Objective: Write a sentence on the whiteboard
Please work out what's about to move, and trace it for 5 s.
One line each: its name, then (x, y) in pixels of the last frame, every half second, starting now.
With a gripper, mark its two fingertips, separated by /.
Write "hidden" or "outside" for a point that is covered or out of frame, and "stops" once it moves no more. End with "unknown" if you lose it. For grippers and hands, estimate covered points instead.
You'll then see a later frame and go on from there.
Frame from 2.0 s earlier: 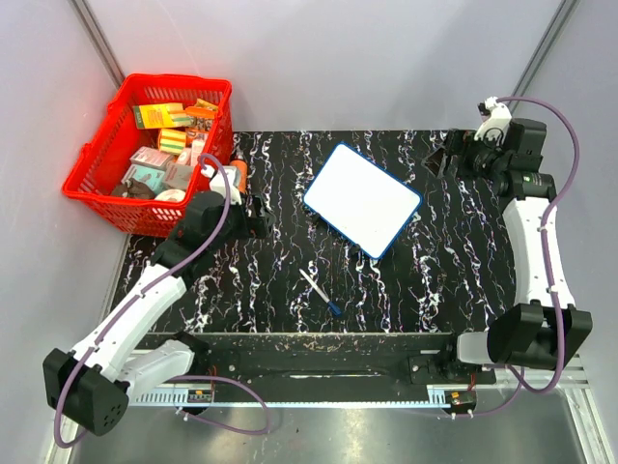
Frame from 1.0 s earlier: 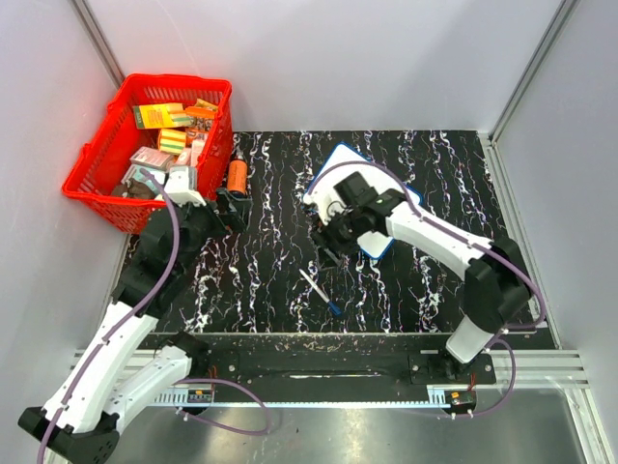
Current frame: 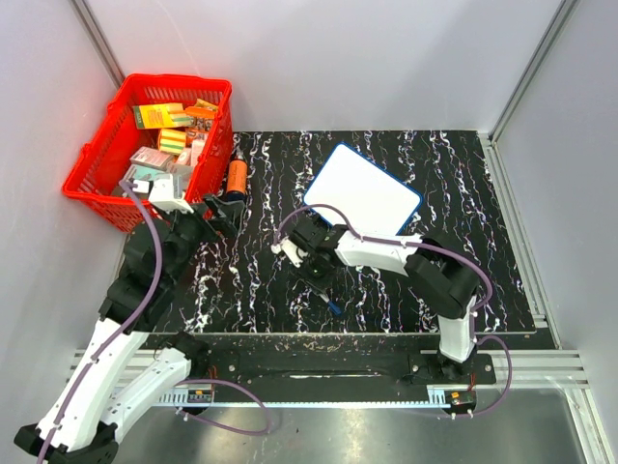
white marker with blue cap: (320, 292) (322, 286) (323, 220) (337, 230) (340, 235) (341, 237) (342, 240) (344, 242) stops
robot's left gripper: (208, 203)/(241, 201) (209, 204)/(244, 207) (227, 210)/(261, 221) (293, 226)/(316, 258) (322, 221)/(334, 257) (331, 226)/(335, 245) (332, 235)/(332, 235) (315, 219)/(324, 248) (321, 217)/(327, 247) (336, 221)/(338, 241) (335, 230)/(335, 233)
robot's right gripper: (317, 293)/(320, 289) (319, 283)/(319, 283) (321, 219)/(321, 219) (339, 223)/(339, 223) (337, 233)/(337, 233) (337, 233)/(337, 233) (340, 239)/(340, 239) (342, 240)/(342, 240) (342, 240)/(342, 240) (341, 240)/(341, 240) (340, 236)/(341, 234)

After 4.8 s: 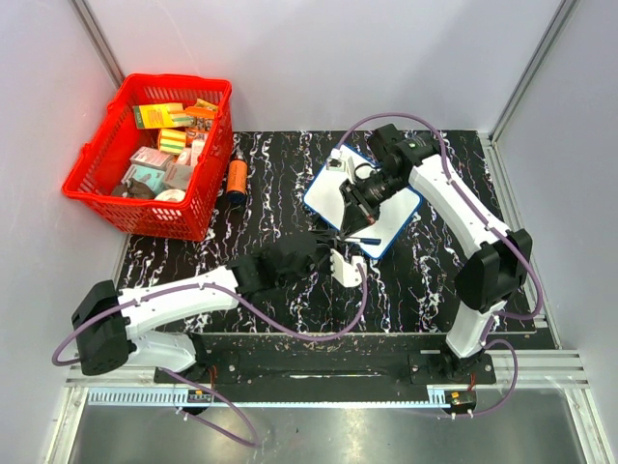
white marker with blue cap: (349, 239) (344, 236) (339, 225) (336, 187) (348, 169) (353, 162) (353, 160) (353, 156) (346, 158) stops
robot's left gripper: (335, 232)/(336, 234) (329, 233)/(330, 235) (329, 229)/(331, 231) (330, 198)/(332, 200) (348, 184)/(350, 185) (354, 182)/(358, 187) (349, 183)/(355, 191) (348, 193)/(352, 197) (340, 195)/(341, 196) stops
robot's right gripper: (341, 237)/(341, 237) (347, 203)/(359, 194) (361, 166)/(380, 150) (354, 172)/(358, 158) (353, 174)/(348, 161) (344, 165)/(344, 165) (343, 162)/(343, 162) (345, 156)/(345, 156) (347, 164)/(345, 152) (338, 173)/(335, 161) (331, 168)/(331, 168)

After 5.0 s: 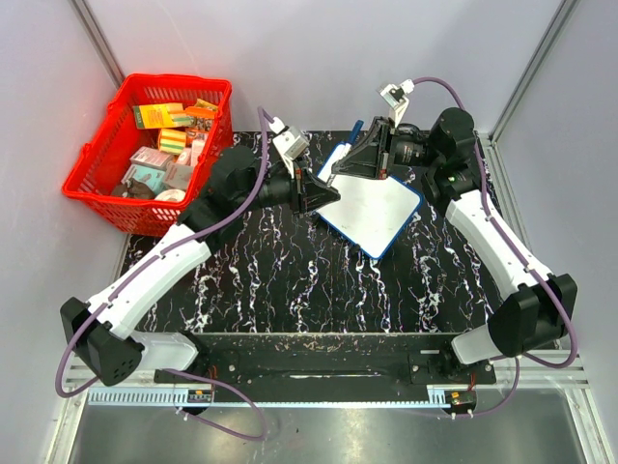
white marker with blue cap: (344, 154) (341, 157) (359, 149) (378, 138) (391, 131) (398, 128) (400, 128) stops
robot's left gripper: (338, 191)/(339, 193) (326, 180)/(341, 200) (301, 177)/(316, 181) (355, 223)/(355, 223) (351, 248)/(351, 248) (347, 250)/(347, 250) (362, 251)/(362, 251) (390, 249)/(390, 249) (370, 260)/(379, 265) (321, 220)/(336, 223) (315, 196)/(329, 196)
robot's right gripper: (332, 168)/(332, 168) (331, 170)/(331, 170) (352, 155)/(352, 155) (377, 138)/(377, 138) (385, 136)/(385, 136) (393, 133)/(393, 133) (394, 133)/(394, 133) stops

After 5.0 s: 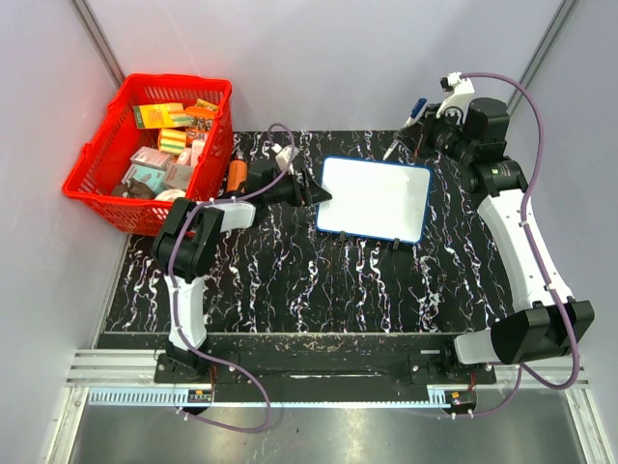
blue-framed whiteboard: (374, 199) (374, 199) (373, 199) (362, 206) (354, 211) (357, 207) (358, 207) stops
white marker with blue cap: (405, 129) (405, 129) (404, 130) (403, 132) (399, 135) (389, 149) (392, 147) (390, 161) (389, 174) (381, 176) (377, 171)
robot's left gripper: (317, 195)/(331, 195) (325, 203)/(333, 203) (330, 211)/(331, 211) (322, 228)/(322, 228) (316, 235)/(316, 235) (319, 228)/(320, 228) (320, 229)/(321, 229) (327, 227)/(327, 227) (327, 230)/(327, 230) stops
robot's right gripper: (399, 134)/(399, 134) (399, 134)/(399, 134) (399, 135)/(399, 135) (397, 137)/(397, 137) (393, 141)/(393, 141) (384, 152)/(384, 152) (388, 153)/(388, 153) (387, 165)/(387, 165) (386, 167)/(386, 167) (375, 178)/(375, 178) (371, 170)/(371, 170)

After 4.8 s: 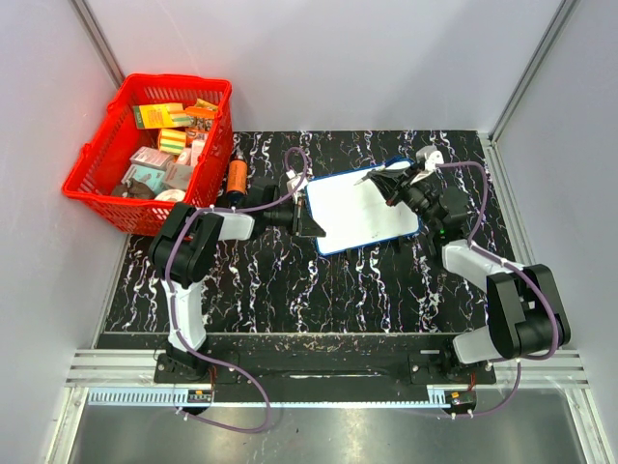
white marker with blue cap: (378, 171) (377, 170) (377, 170) (377, 169) (378, 174) (373, 176) (366, 177) (361, 184) (356, 184) (350, 184) (349, 183)
robot's right gripper: (371, 171)/(371, 171) (371, 171)/(371, 171) (369, 172)/(369, 172) (371, 169)/(371, 169) (372, 169)/(372, 169) (370, 180)/(370, 180) (362, 174)/(362, 174) (352, 186)/(352, 186) (350, 181)/(350, 181) (346, 183)/(346, 183) (344, 181)/(344, 181)

